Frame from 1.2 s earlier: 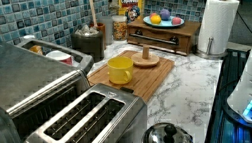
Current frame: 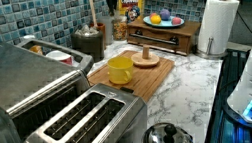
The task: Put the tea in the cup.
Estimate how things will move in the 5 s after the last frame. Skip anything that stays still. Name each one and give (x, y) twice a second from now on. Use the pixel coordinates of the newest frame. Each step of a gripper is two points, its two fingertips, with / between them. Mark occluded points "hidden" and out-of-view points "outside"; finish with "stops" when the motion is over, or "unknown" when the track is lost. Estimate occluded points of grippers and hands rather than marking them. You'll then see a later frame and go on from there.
tea bag: (116, 19) (126, 39) (130, 52) (125, 53) (122, 53) hidden hidden hidden hidden hidden hidden
black robot gripper: (112, 15)/(114, 14) (121, 37)/(123, 35) (126, 50)/(128, 48) (121, 50)/(123, 48) (117, 52)/(123, 48) (114, 56)/(129, 48) (116, 58)/(132, 47) stops

